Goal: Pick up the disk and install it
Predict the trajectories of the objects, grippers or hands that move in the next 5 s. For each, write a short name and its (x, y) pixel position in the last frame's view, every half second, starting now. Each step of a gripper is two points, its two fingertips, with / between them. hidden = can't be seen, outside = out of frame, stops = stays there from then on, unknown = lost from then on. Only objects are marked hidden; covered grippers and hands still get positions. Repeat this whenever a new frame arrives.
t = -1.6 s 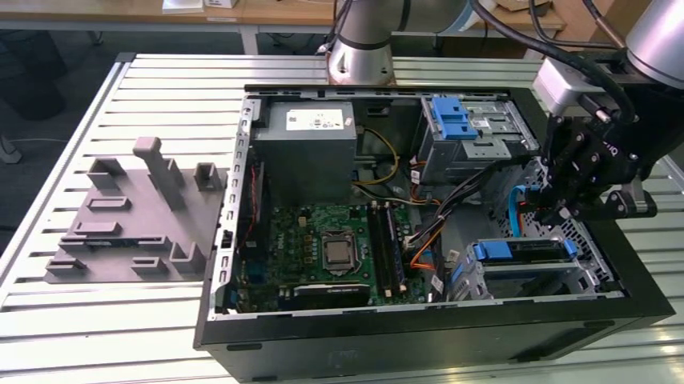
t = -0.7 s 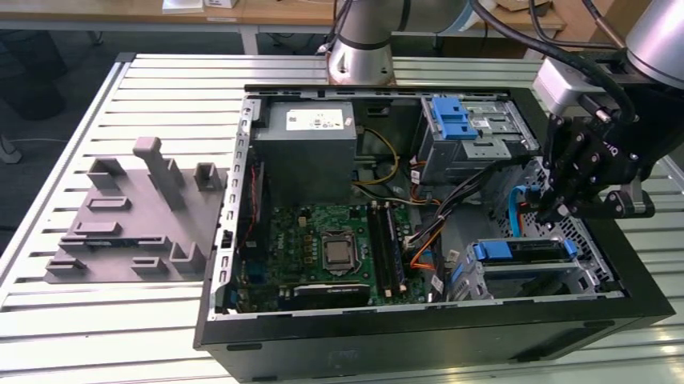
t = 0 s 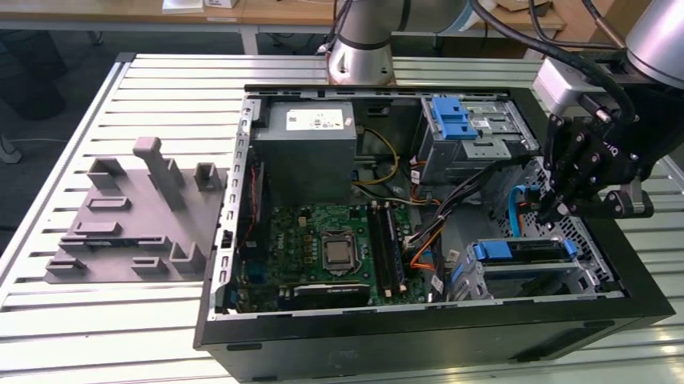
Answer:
gripper: (546, 210)/(550, 218) (547, 212)/(550, 216) (548, 213)/(550, 218) (551, 218)/(553, 223) (552, 222)/(555, 227) (553, 222)/(555, 227) (549, 223)/(552, 228) (550, 224)/(552, 229) (549, 227)/(552, 232) stops

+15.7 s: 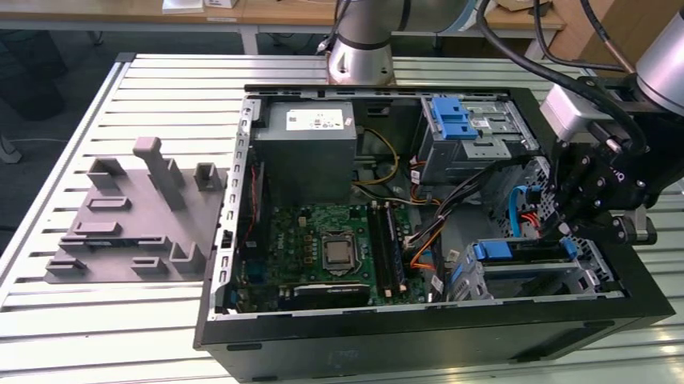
gripper: (551, 233)/(551, 234) (545, 234)/(546, 234) (535, 234)/(535, 235) (533, 234)/(533, 235) (534, 232)/(535, 233) (539, 227)/(539, 227) (542, 222)/(543, 223) (543, 222)/(543, 223) (541, 222)/(541, 223) (537, 222)/(537, 222) (542, 215)/(542, 216)

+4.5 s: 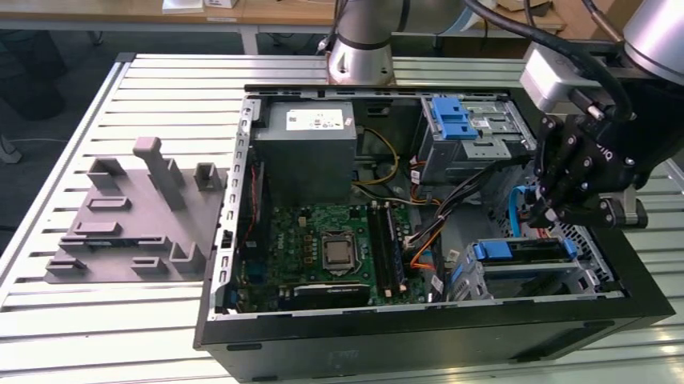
gripper: (537, 222)/(537, 222) (542, 215)/(542, 216) (542, 206)/(542, 206) (541, 197)/(541, 197) (542, 189)/(542, 190) (541, 189)/(541, 190) (539, 189)/(541, 192) (530, 181)/(536, 192) (527, 182)/(533, 192) (524, 184)/(530, 194) (526, 190)/(532, 200)

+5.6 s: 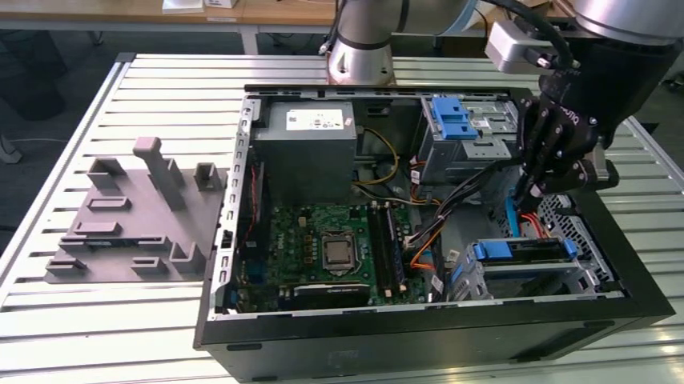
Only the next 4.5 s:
gripper: (523, 199)/(526, 203) (525, 208)/(527, 212) (525, 217)/(527, 222) (524, 218)/(526, 222) (525, 222)/(527, 227) (523, 228)/(525, 233) (525, 231)/(527, 236) stops

